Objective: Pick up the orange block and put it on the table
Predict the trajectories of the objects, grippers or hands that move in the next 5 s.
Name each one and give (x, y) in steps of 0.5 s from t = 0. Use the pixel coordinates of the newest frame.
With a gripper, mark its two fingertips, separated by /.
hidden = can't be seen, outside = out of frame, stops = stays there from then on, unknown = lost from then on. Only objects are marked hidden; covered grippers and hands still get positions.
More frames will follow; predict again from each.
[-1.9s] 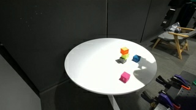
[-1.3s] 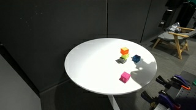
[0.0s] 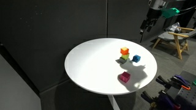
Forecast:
gripper: (148, 32)/(142, 35) (142, 36)/(136, 39) (135, 38)/(129, 40) (131, 40)/(125, 43) (131, 40)/(124, 43) (131, 41)/(124, 44) (130, 43)/(122, 46) (128, 44)/(121, 47) (127, 45)/(120, 48) (128, 46)/(121, 49) (128, 48)/(121, 50)

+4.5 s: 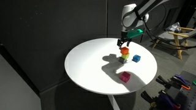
orange block: (125, 51) (125, 51) (124, 51) (123, 48) (120, 47) (120, 49) (120, 52) (120, 56) (121, 58) (117, 64) (117, 65)
gripper: (128, 46)/(121, 49) (128, 47)/(121, 50) (126, 49)/(122, 51) (125, 47)/(121, 48) (122, 45)/(118, 46) (120, 47)/(117, 50) (122, 51)/(120, 54) (121, 53)/(119, 56) (121, 56)/(119, 59) (121, 55)/(118, 59) (121, 53)/(118, 59)

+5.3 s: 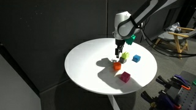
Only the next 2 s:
gripper: (121, 52)/(118, 57) (122, 47)/(118, 52) (124, 42)/(119, 46) (132, 41)/(126, 45) (133, 41)/(127, 45)

